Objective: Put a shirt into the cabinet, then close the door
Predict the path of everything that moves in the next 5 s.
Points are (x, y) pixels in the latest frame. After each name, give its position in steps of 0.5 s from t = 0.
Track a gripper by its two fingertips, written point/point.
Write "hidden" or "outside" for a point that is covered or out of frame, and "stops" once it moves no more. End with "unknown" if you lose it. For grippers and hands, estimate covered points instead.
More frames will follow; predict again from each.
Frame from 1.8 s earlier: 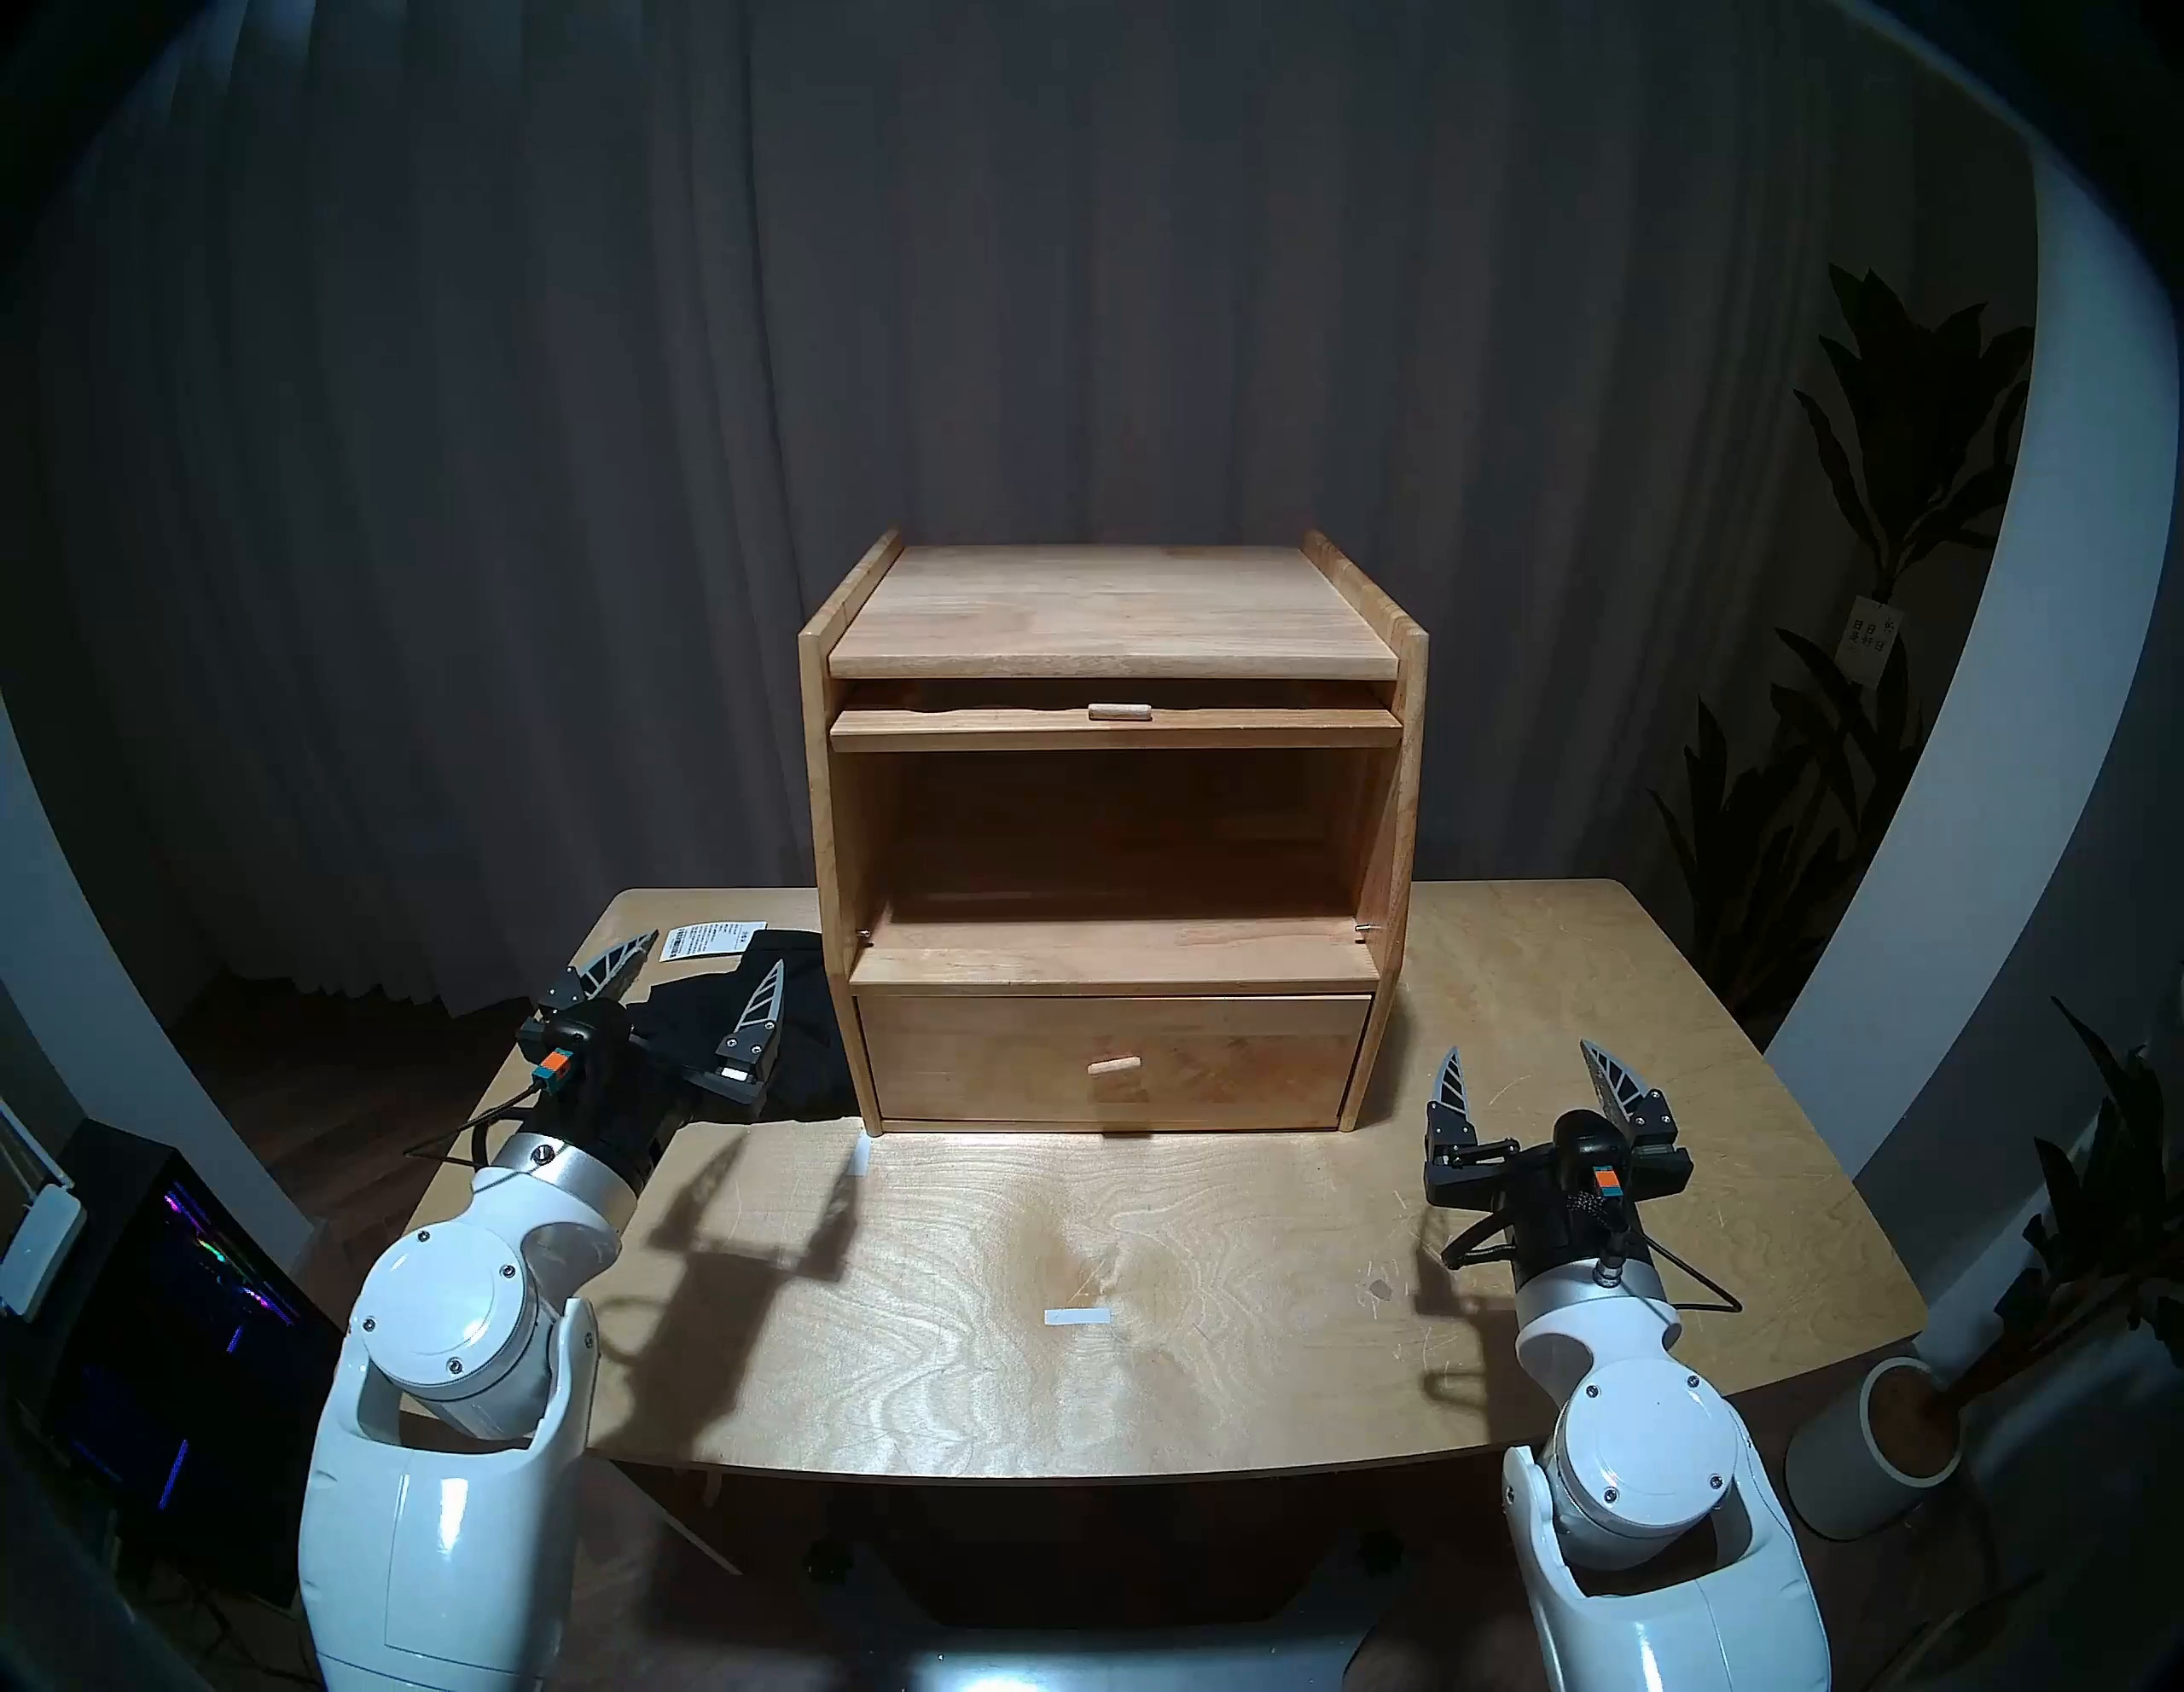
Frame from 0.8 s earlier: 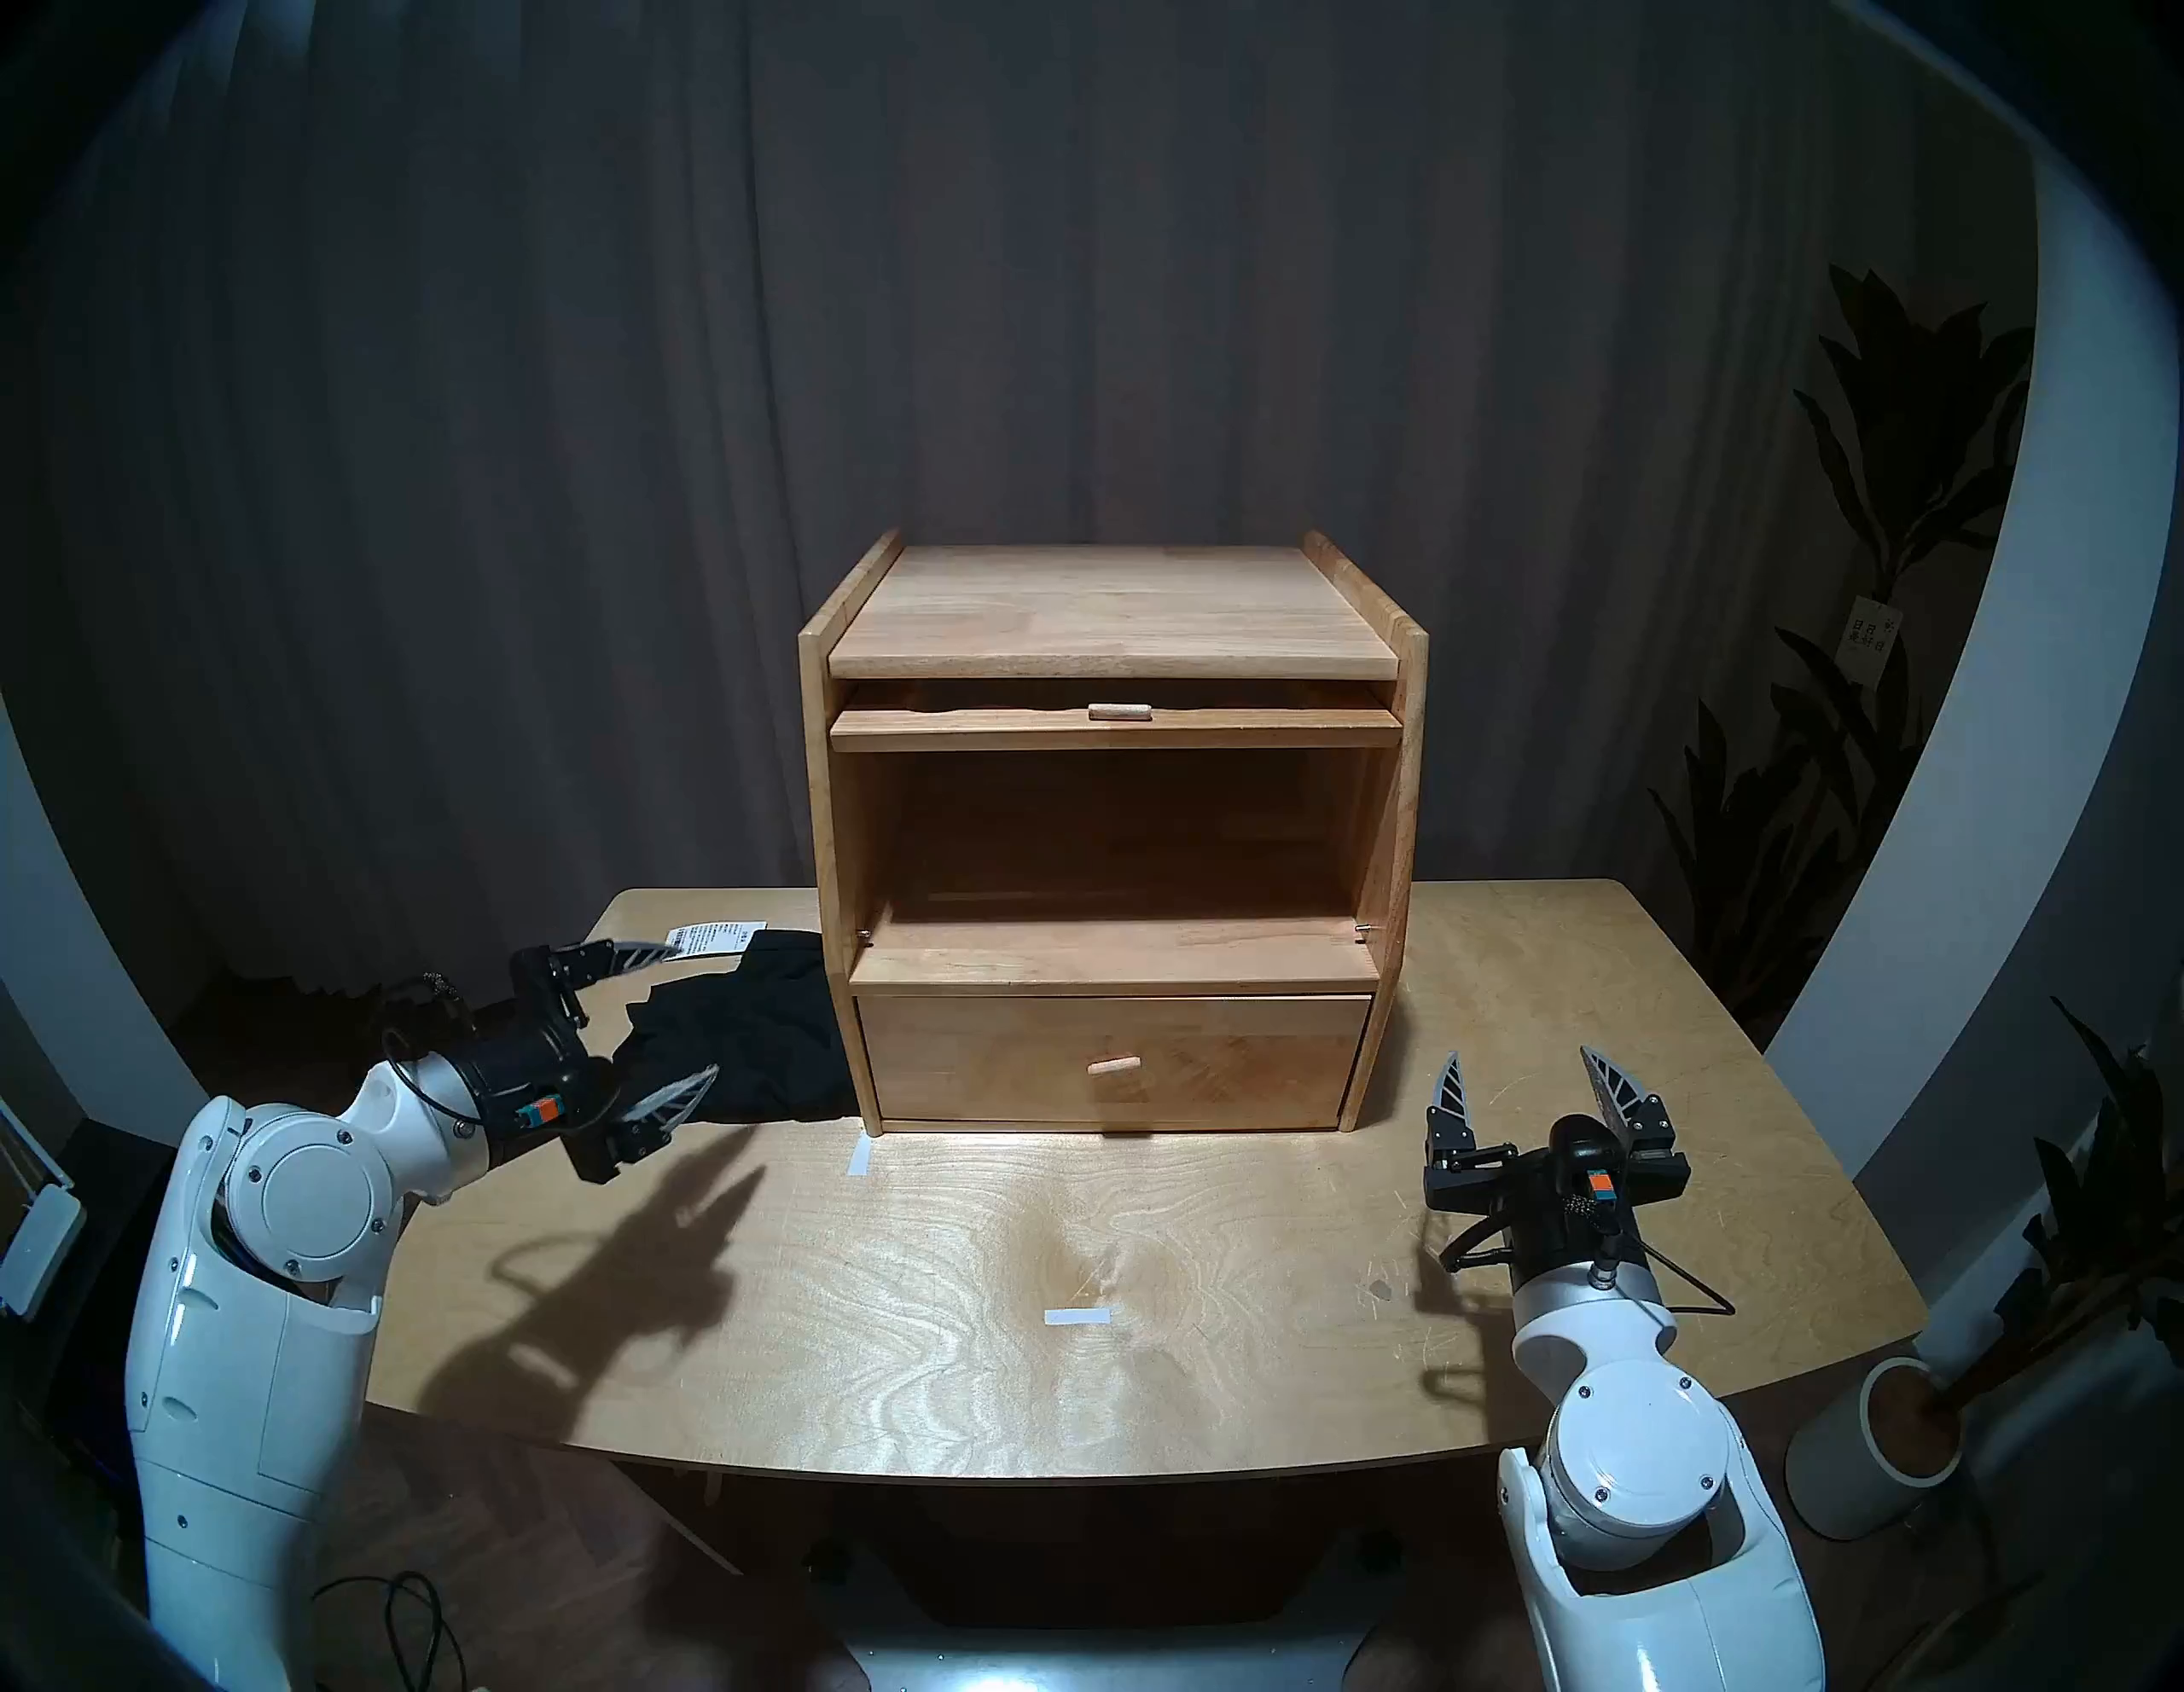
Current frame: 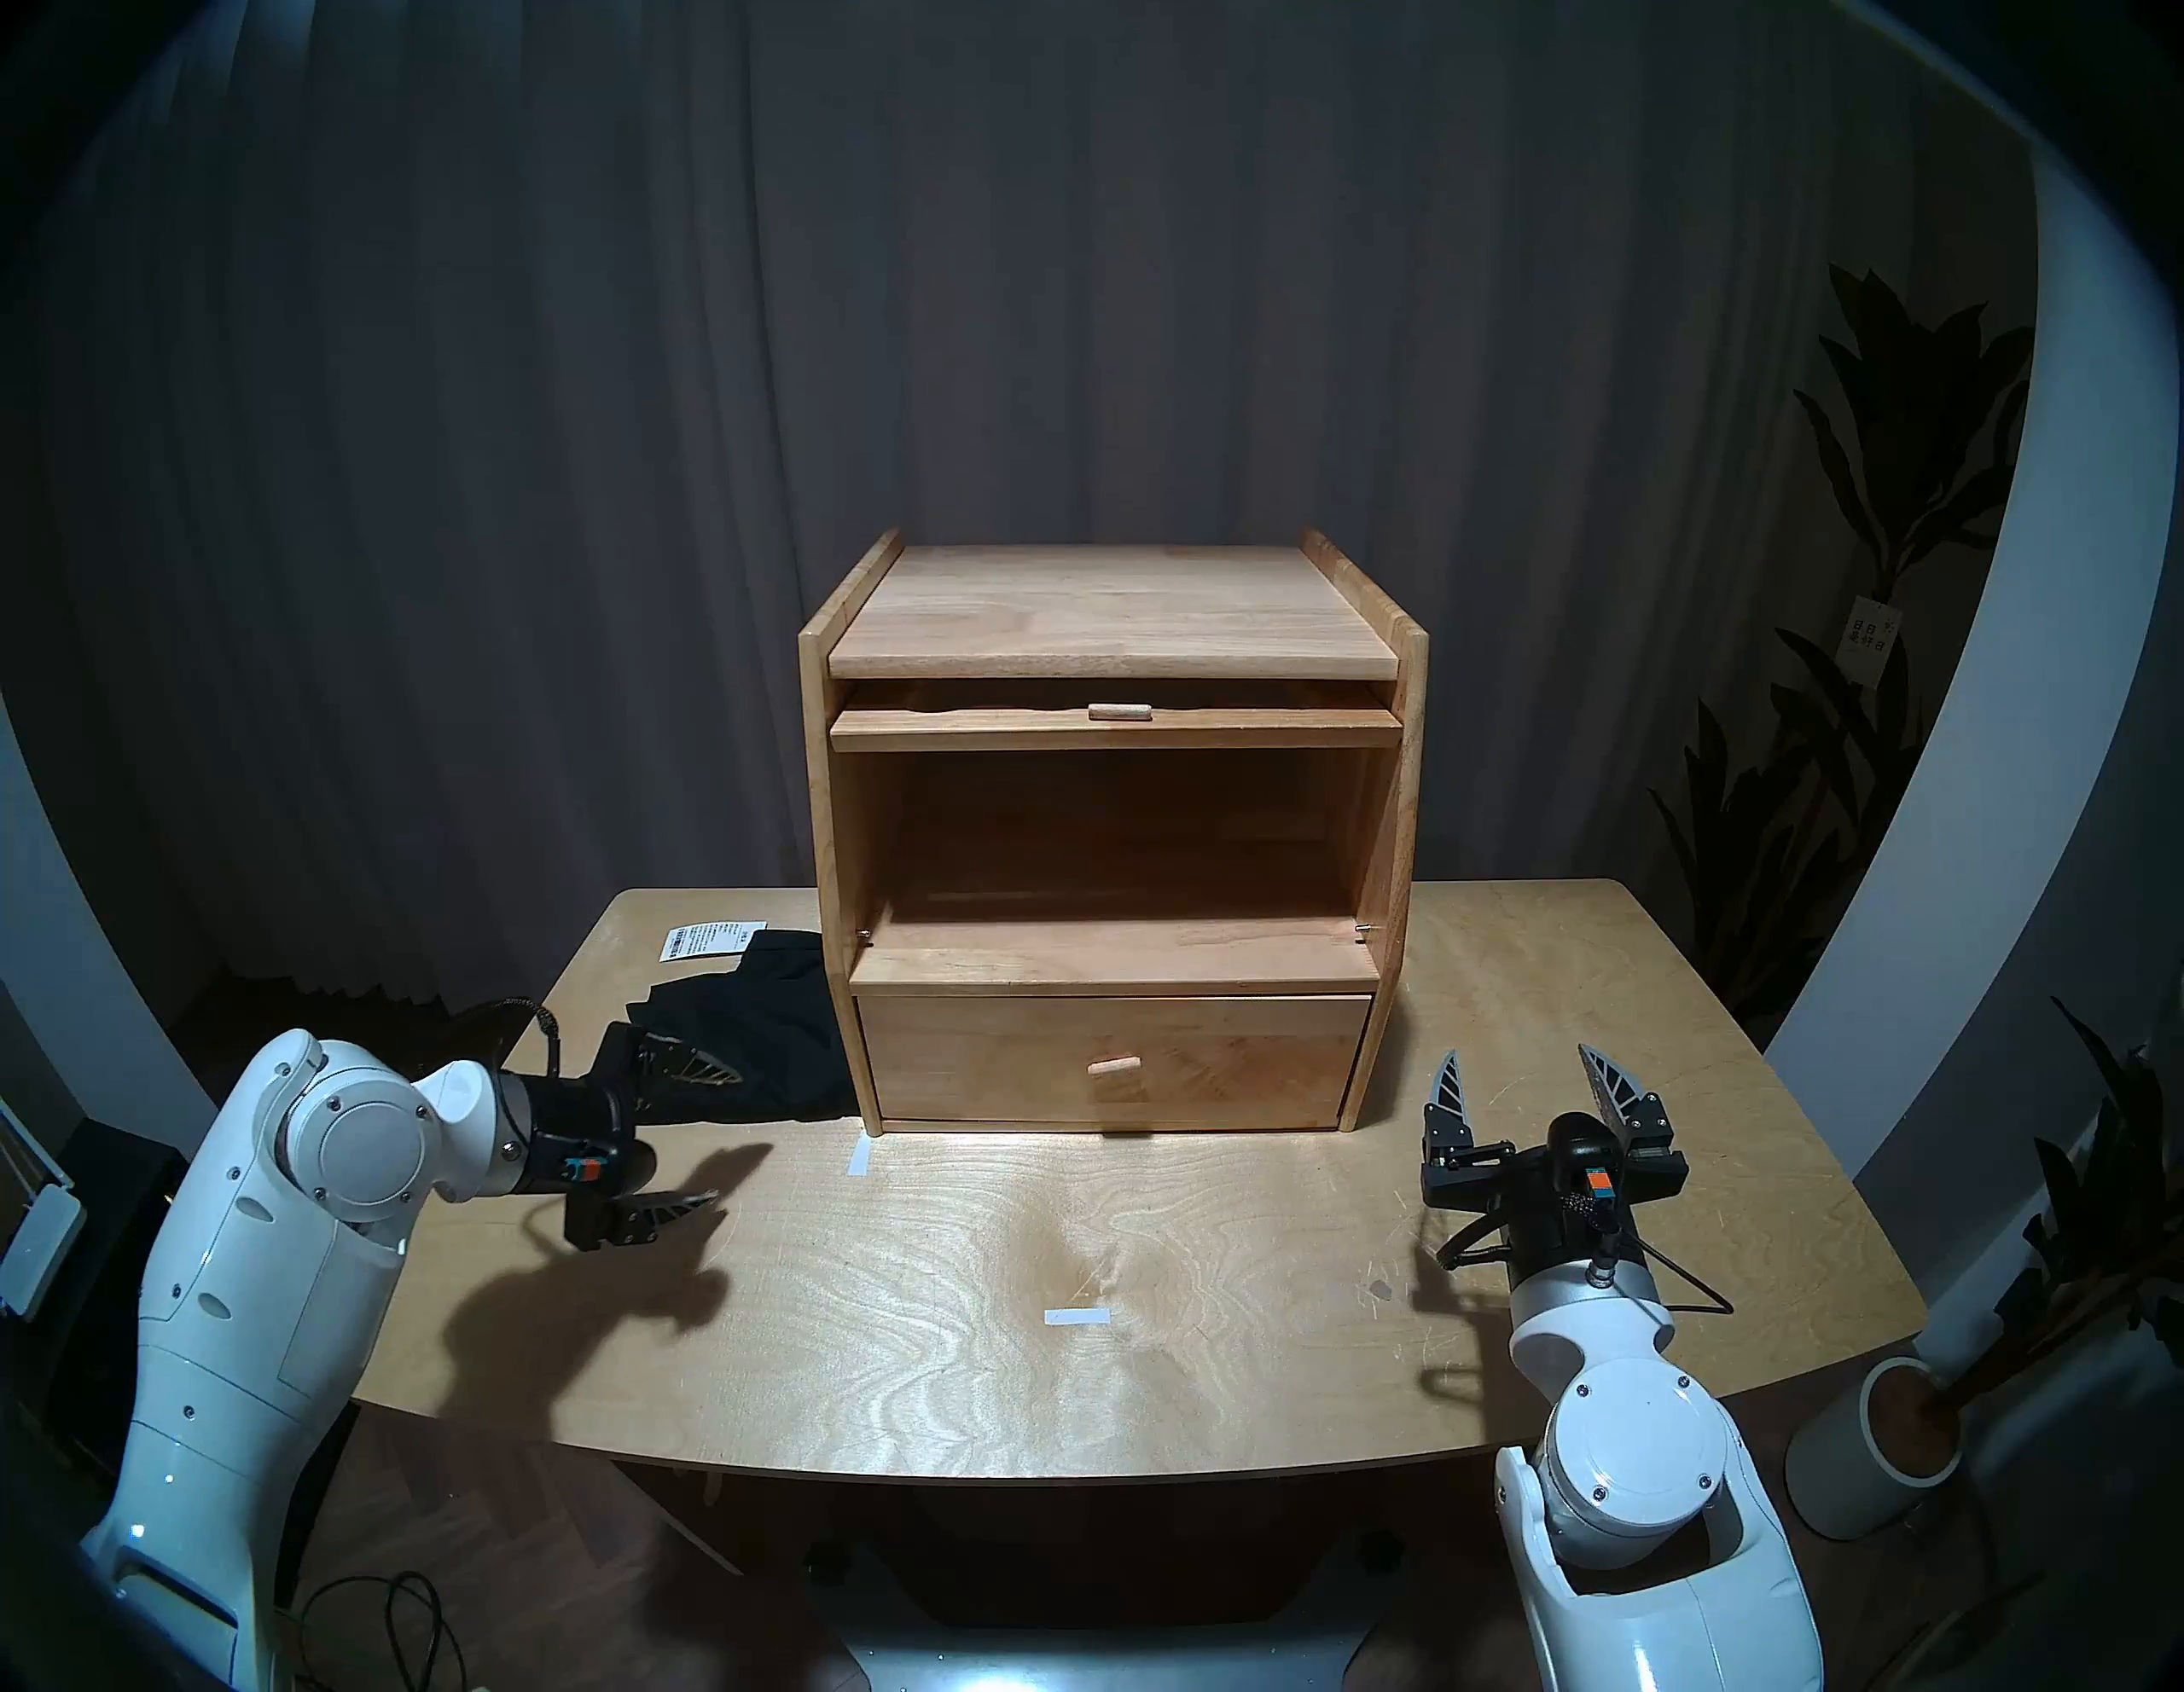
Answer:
robot's left gripper: (743, 1082)/(721, 1184) (739, 1014)/(740, 1113) (703, 1046)/(681, 1142) (724, 989)/(708, 1084) (721, 1005)/(698, 1100) (729, 1009)/(709, 1104) (730, 1032)/(708, 1126) (746, 1012)/(733, 1102) (739, 1091)/(738, 1093) (743, 1070)/(744, 1073) (715, 970)/(717, 972)

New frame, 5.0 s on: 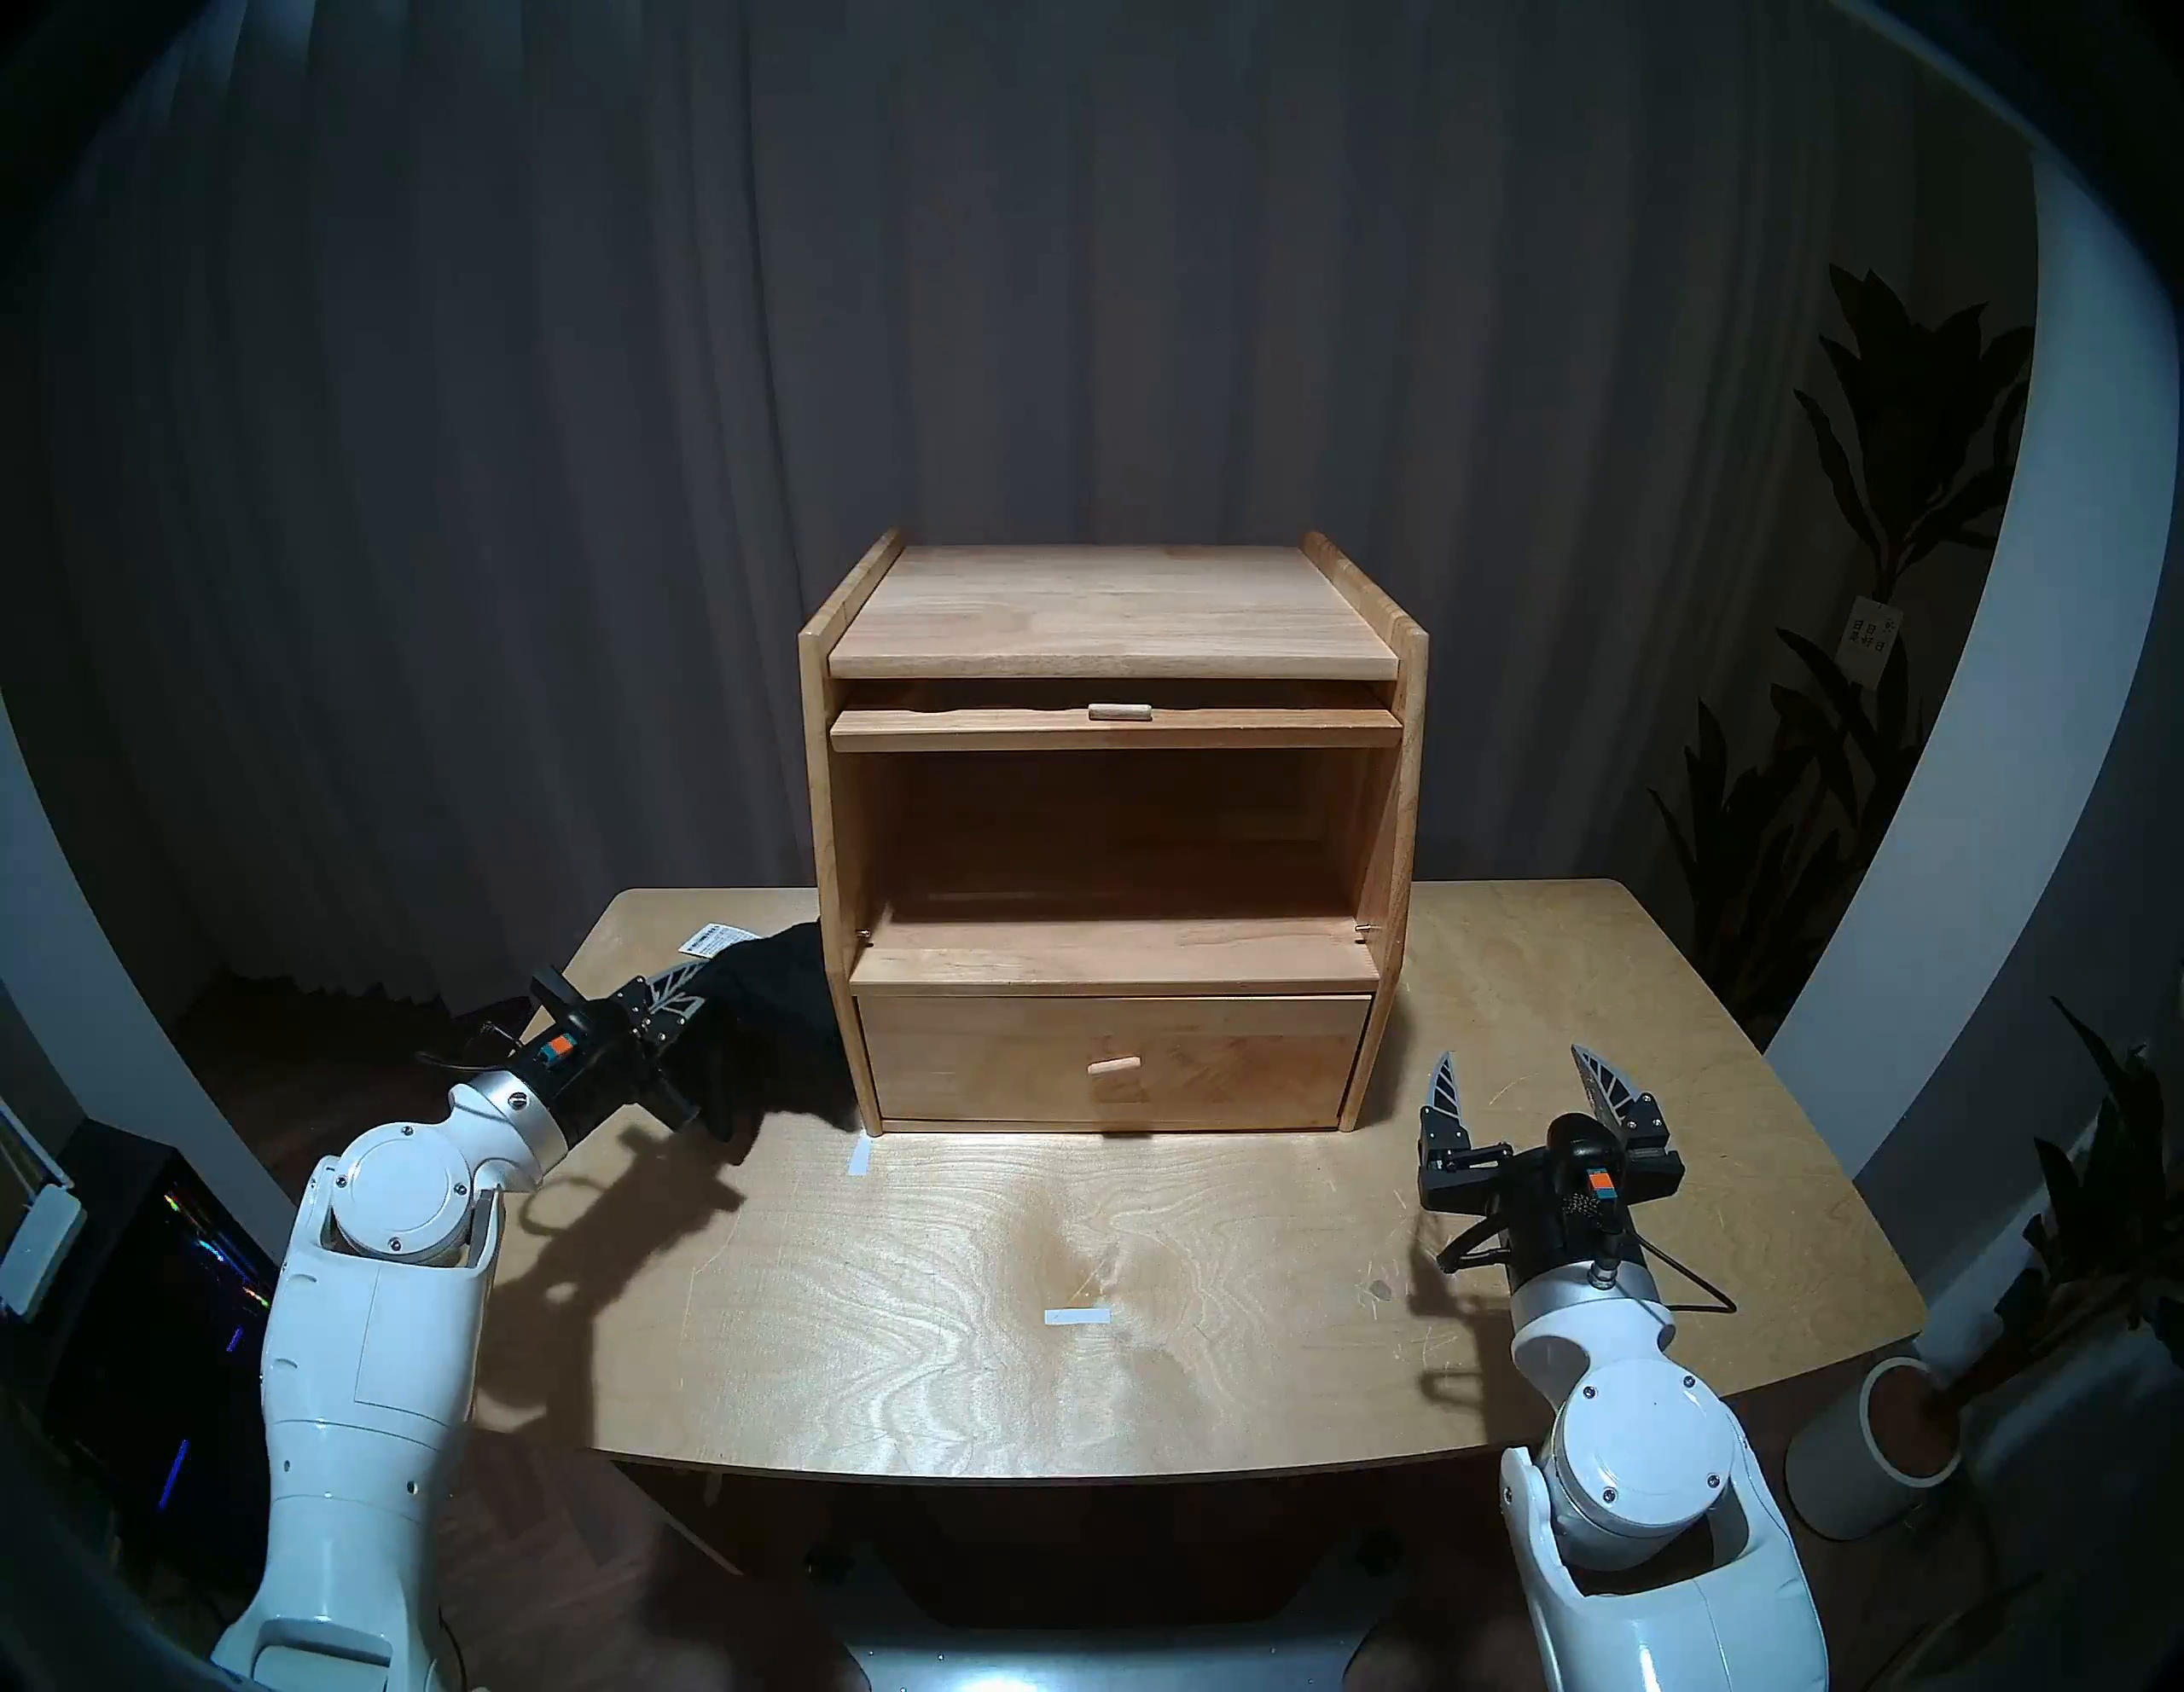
black shirt: (758, 1030) (734, 860) (702, 791) (680, 770) (695, 841) (801, 851) (928, 840) (998, 824) (999, 850) (1020, 897) (1112, 889)
robot's left gripper: (715, 970)/(717, 972) (645, 807)/(648, 809) (593, 719)/(596, 720) (553, 675)/(556, 676) (568, 720)/(569, 721) (603, 752)/(601, 753) (760, 689)/(759, 689) (903, 669)/(904, 668) (910, 751)/(913, 751) (936, 822)/(939, 822) (1078, 803)/(1082, 804)

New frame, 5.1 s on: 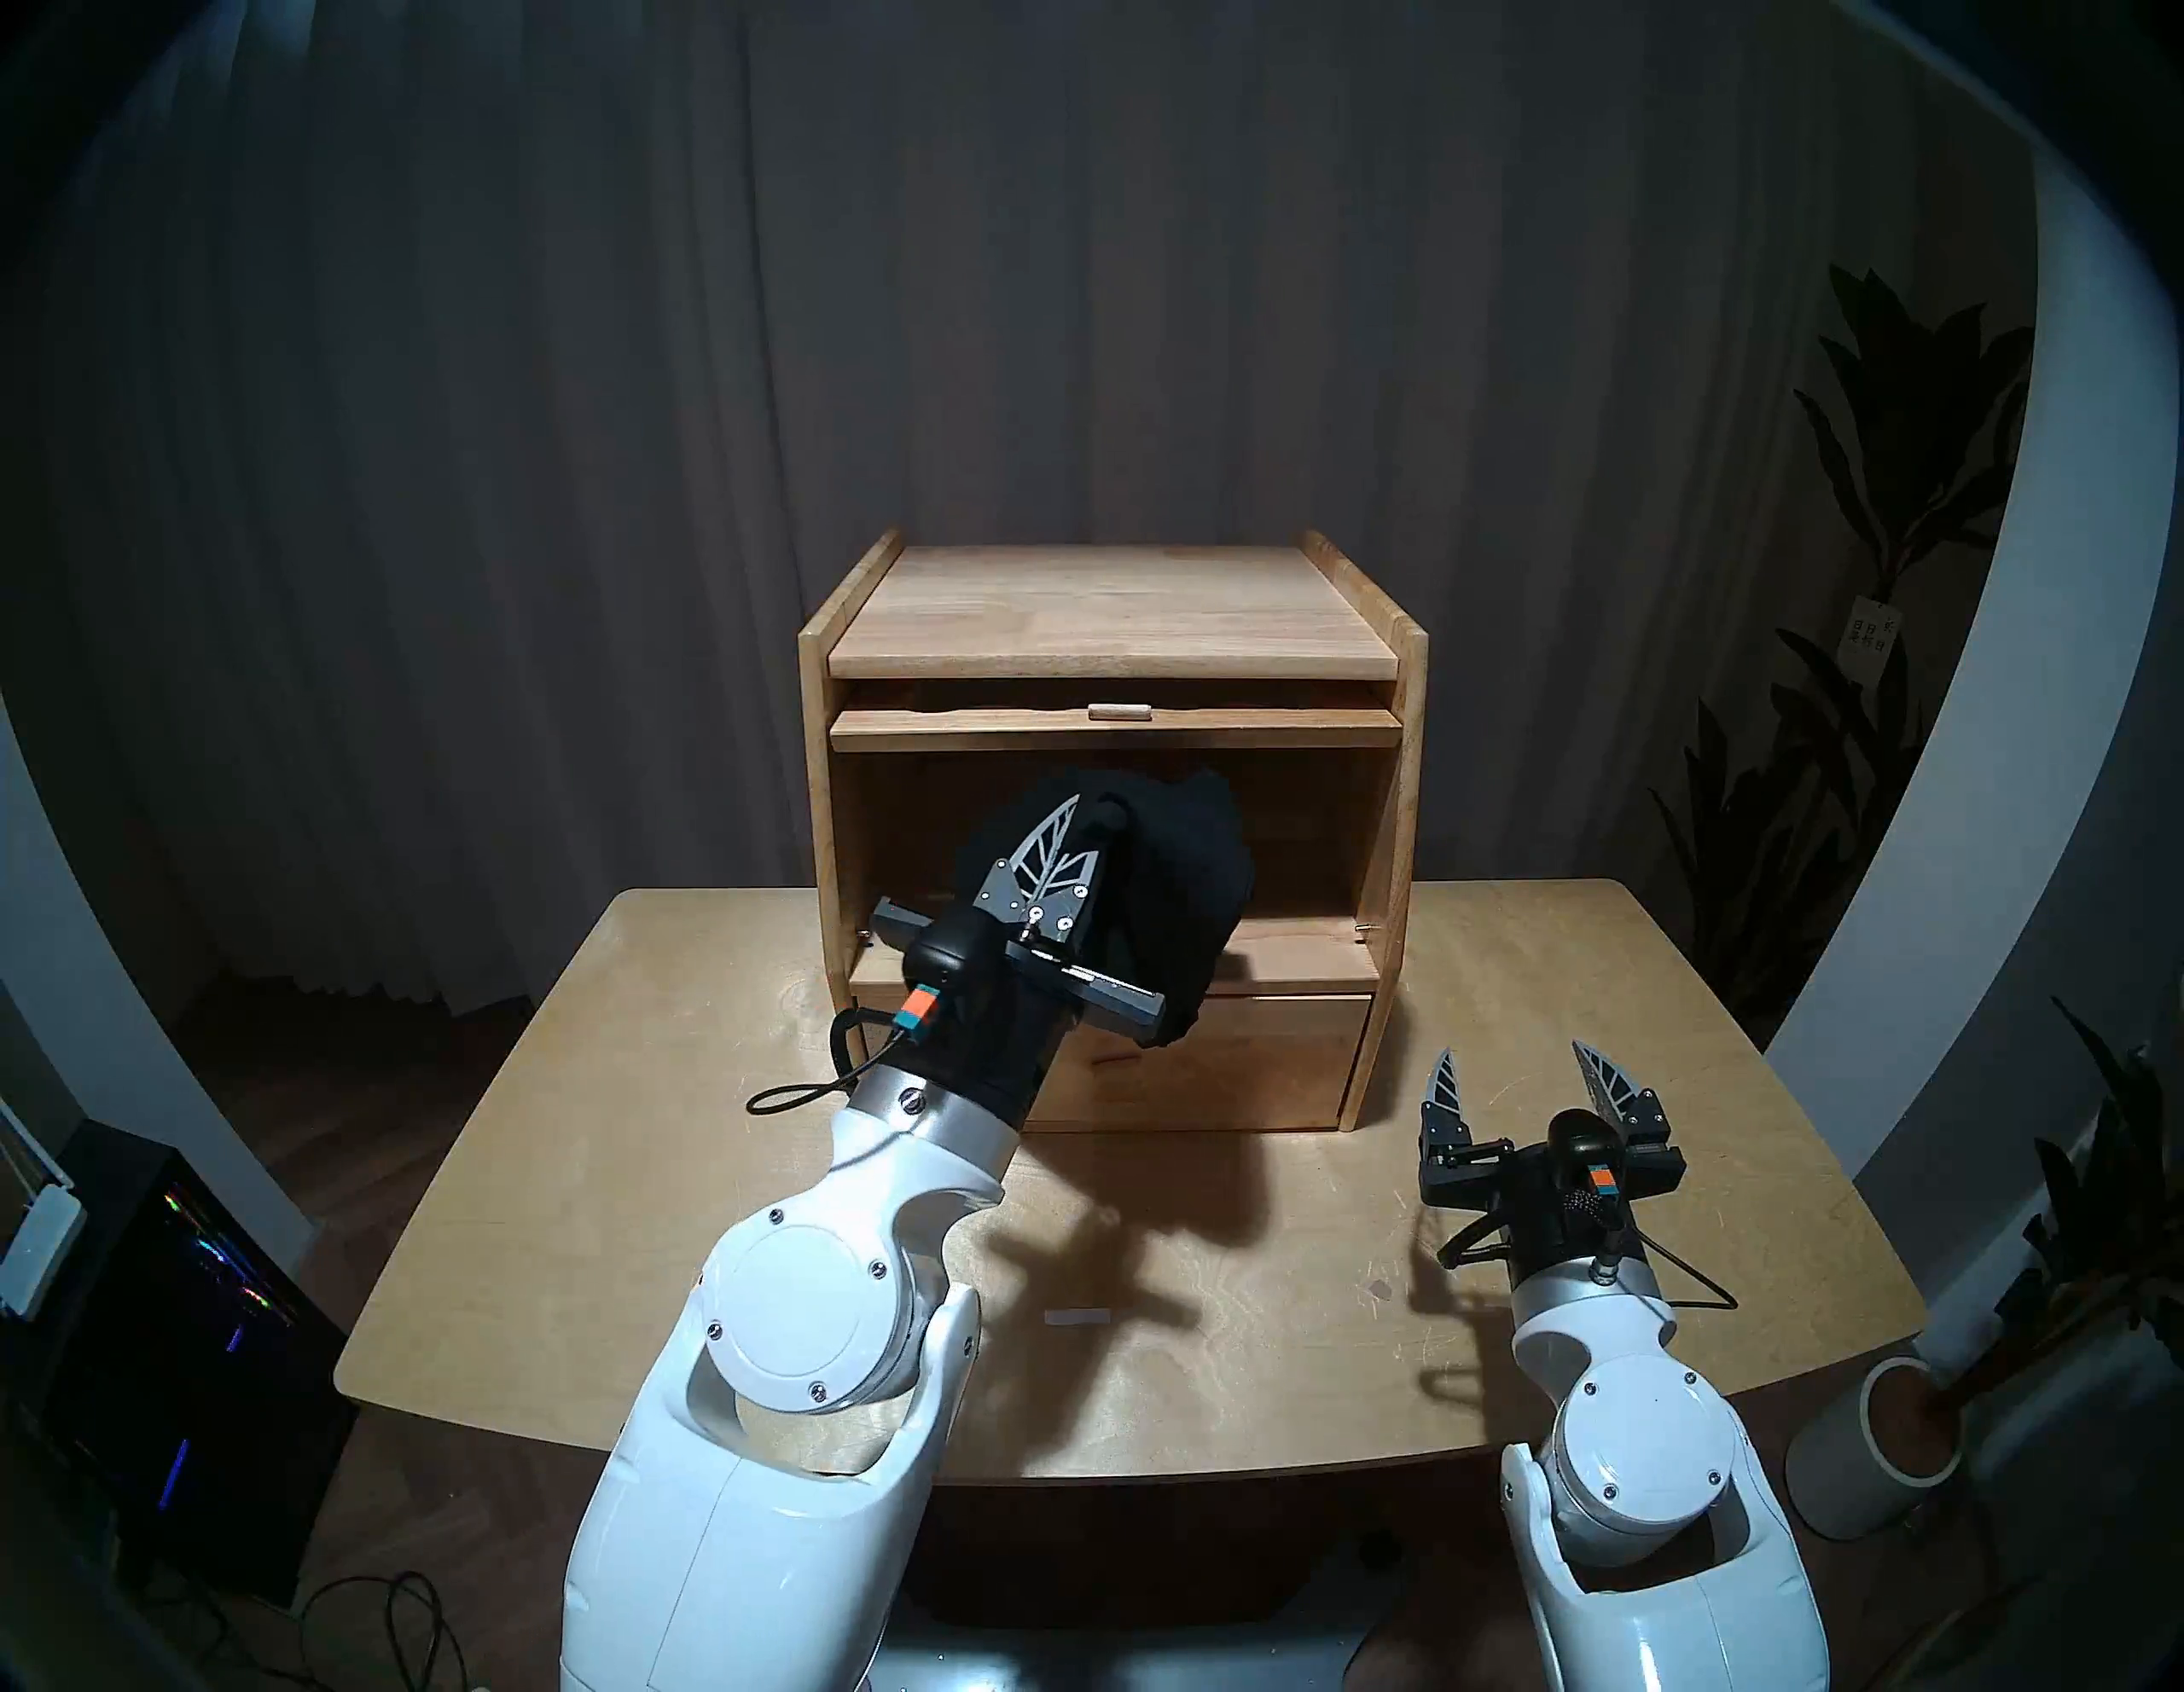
black shirt: (1119, 894) (1123, 875) (1074, 884) (1075, 885) (1086, 874) (1083, 859) (1079, 846) stops
robot's left gripper: (1094, 805)/(1097, 806) (1103, 794)/(1107, 795) (994, 867)/(997, 868) (1013, 836)/(1016, 837) (1040, 810)/(1044, 810) (1043, 794)/(1046, 794) (1041, 770)/(1044, 770) (1041, 747)/(1044, 747) (1018, 770)/(1078, 772) (949, 824)/(1055, 827) (995, 826)/(1108, 826)

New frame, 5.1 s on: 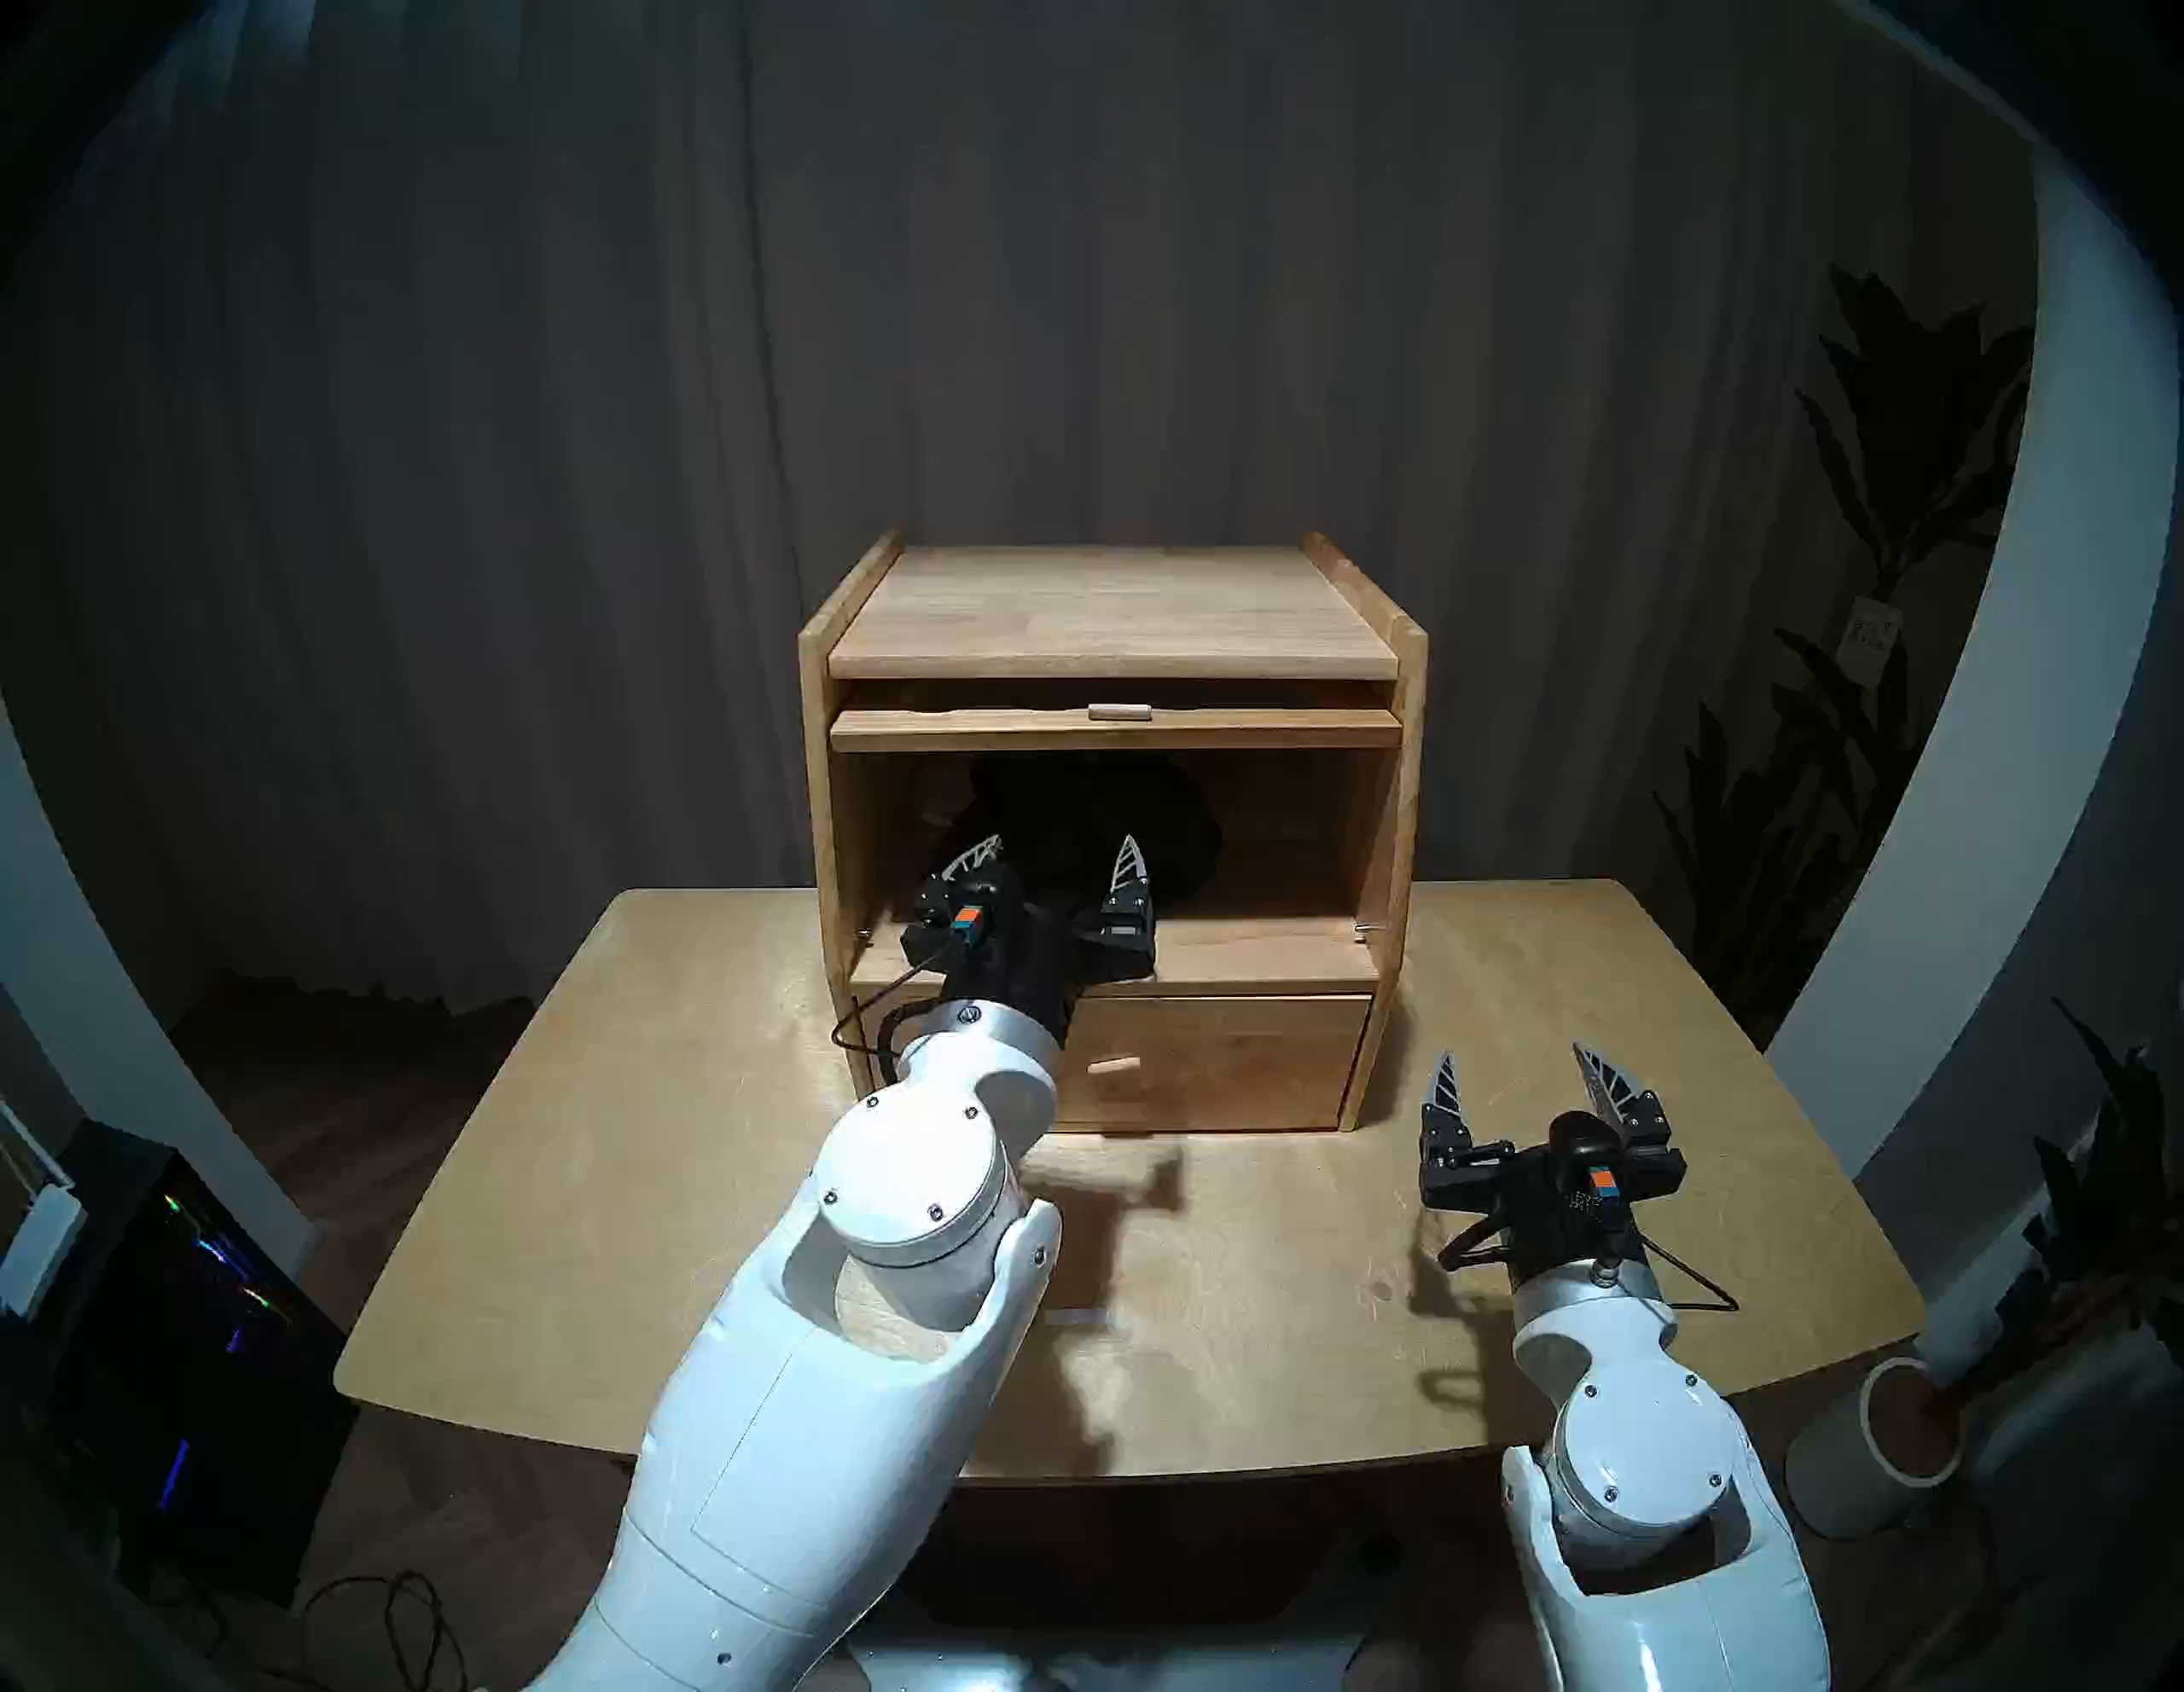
robot's left gripper: (1008, 841)/(1122, 844) (1045, 830)/(1049, 830) (916, 757)/(920, 757) (707, 741)/(710, 741) (635, 852)/(738, 826) (657, 891)/(751, 862) (733, 898)/(820, 868) (714, 886)/(795, 853) (678, 882)/(753, 845) (698, 865)/(772, 829) (721, 865)/(794, 830)
robot's right gripper: (1567, 1046)/(1447, 1052) (1565, 1049)/(1446, 1055) (1564, 1050)/(1445, 1056) (1563, 956)/(1437, 975) (1465, 831)/(1353, 901) (1359, 767)/(1258, 859) (1421, 743)/(1320, 837) (1461, 722)/(1402, 823) (1336, 776)/(1295, 877) (1244, 726)/(1207, 836) (1279, 714)/(1277, 825)

